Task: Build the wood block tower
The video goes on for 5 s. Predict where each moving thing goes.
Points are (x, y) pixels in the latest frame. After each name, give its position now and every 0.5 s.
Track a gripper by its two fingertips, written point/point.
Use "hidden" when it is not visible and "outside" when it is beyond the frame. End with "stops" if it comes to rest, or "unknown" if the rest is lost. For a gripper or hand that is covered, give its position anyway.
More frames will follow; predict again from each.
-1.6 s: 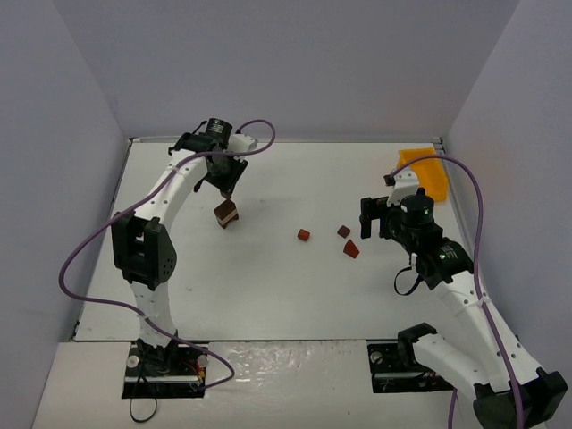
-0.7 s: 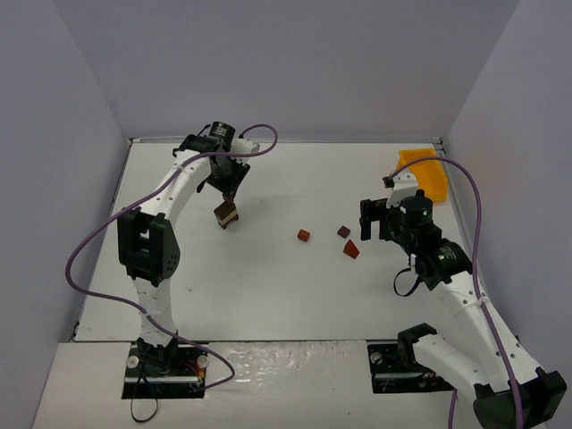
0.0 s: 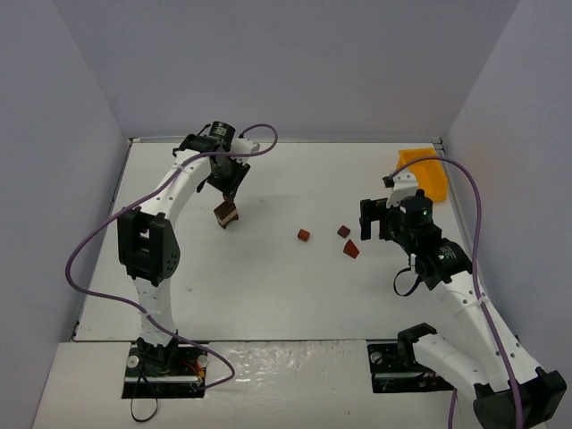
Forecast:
robot's left gripper: (227, 193)/(234, 198) (227, 194)/(234, 198) (227, 195)/(234, 199) (227, 195)/(234, 199) (227, 195)/(234, 199) (227, 196)/(234, 200) (226, 195)/(235, 201) (224, 192)/(239, 199) (203, 165)/(224, 170) (198, 203)/(219, 207) (199, 205)/(219, 209)
robot's right gripper: (361, 219)/(397, 212) (361, 220)/(397, 212) (361, 220)/(397, 212) (361, 220)/(397, 212) (361, 220)/(397, 212) (361, 220)/(397, 212) (361, 220)/(397, 212) (359, 221)/(394, 214) (344, 232)/(372, 232) (333, 228)/(354, 232) (340, 229)/(356, 235)

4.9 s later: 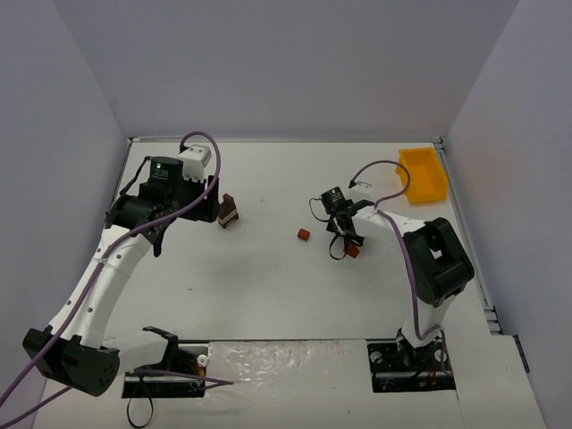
robot's left gripper: (198, 205)/(219, 209) (200, 205)/(220, 210) (200, 209)/(221, 213) (200, 210)/(221, 214) (197, 212)/(217, 217) (191, 229)/(212, 232) (194, 239)/(215, 242) (233, 246)/(253, 258) (259, 255)/(275, 272) (269, 259)/(279, 273) (268, 263)/(276, 274)
robot's right gripper: (340, 230)/(357, 235) (337, 231)/(353, 236) (337, 232)/(346, 233) (343, 227)/(348, 227) (296, 232)/(301, 230) (272, 272)/(276, 269) (267, 274)/(276, 268) (285, 230)/(316, 218) (369, 204)/(404, 208) (370, 209)/(405, 213) (370, 209)/(405, 214)

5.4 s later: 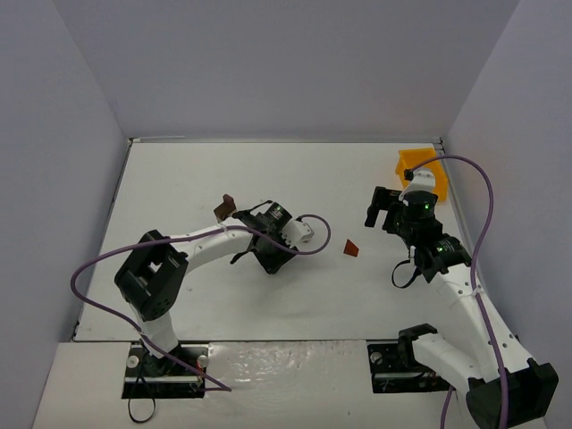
robot's left gripper: (270, 262)/(276, 272) (269, 263)/(274, 270) (242, 213)/(249, 220) (214, 204)/(222, 209) stops
robot's right gripper: (369, 209)/(405, 214) (368, 210)/(403, 214) (363, 207)/(397, 209) (358, 207)/(392, 206) stops

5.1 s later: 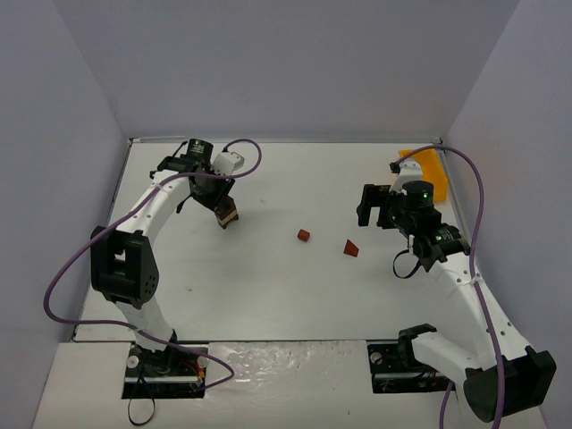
robot's left gripper: (214, 205)/(221, 209) (214, 205)/(221, 209) (213, 205)/(222, 210) (209, 203)/(224, 211) (236, 187)/(261, 197) (286, 226)/(311, 235) (297, 229)/(315, 235) (297, 229)/(311, 234) (299, 229)/(310, 234) (299, 232)/(309, 236) (298, 233)/(306, 237)
robot's right gripper: (358, 209)/(393, 207) (358, 210)/(392, 208) (358, 210)/(393, 208) (358, 210)/(392, 208) (361, 208)/(396, 207) (378, 204)/(415, 206) (378, 209)/(415, 212) stops

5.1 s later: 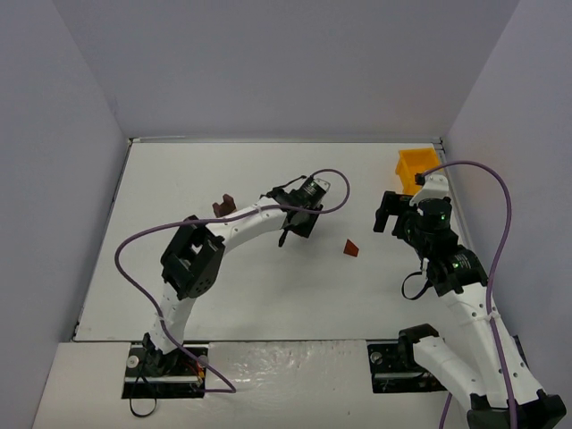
robot's left gripper: (296, 228)/(304, 232) (242, 182)/(251, 186) (220, 193)/(228, 197) (222, 199)/(229, 204) (220, 200)/(227, 205) (222, 203)/(229, 208) (222, 202)/(229, 207) (221, 202)/(230, 208) (219, 194)/(232, 203) (205, 165)/(225, 172) (197, 195)/(220, 199)
robot's right gripper: (378, 211)/(415, 214) (371, 215)/(408, 215) (371, 215)/(407, 215) (371, 215)/(407, 215) (369, 216)/(405, 215) (369, 216)/(405, 215) (369, 216)/(405, 215) (369, 216)/(405, 215) (368, 216)/(404, 215) (357, 225)/(389, 227) (338, 246)/(360, 246)

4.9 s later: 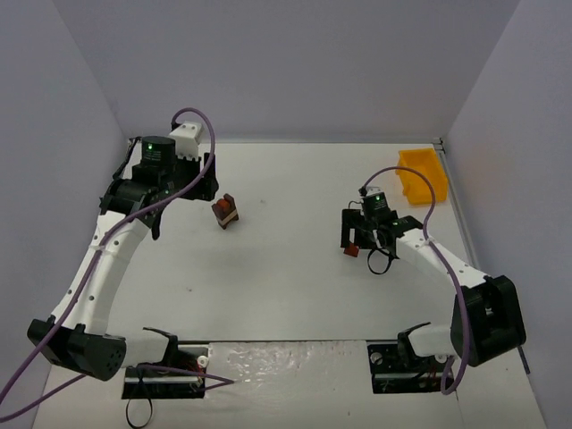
red triangular wood block: (351, 248) hidden hidden (332, 239) (297, 217) (283, 217) (284, 213) (283, 211) (284, 210) (284, 212) (278, 219)
robot's left gripper: (195, 182)/(218, 186) (199, 208)/(221, 211) (203, 215)/(225, 218) (237, 220)/(255, 230) (267, 210)/(280, 229) (273, 203)/(284, 224) (278, 212)/(288, 231) (281, 208)/(289, 223) (282, 208)/(288, 218) (282, 210)/(288, 220) (261, 218)/(267, 226)
robot's right gripper: (342, 242)/(369, 242) (344, 249)/(356, 250) (347, 243)/(351, 244) (327, 230)/(330, 231) (293, 214)/(296, 214) (287, 214)/(289, 214) (288, 208)/(290, 208) (287, 206)/(289, 205) (289, 204)/(291, 204) (289, 206)/(297, 205) (316, 191)/(337, 192)

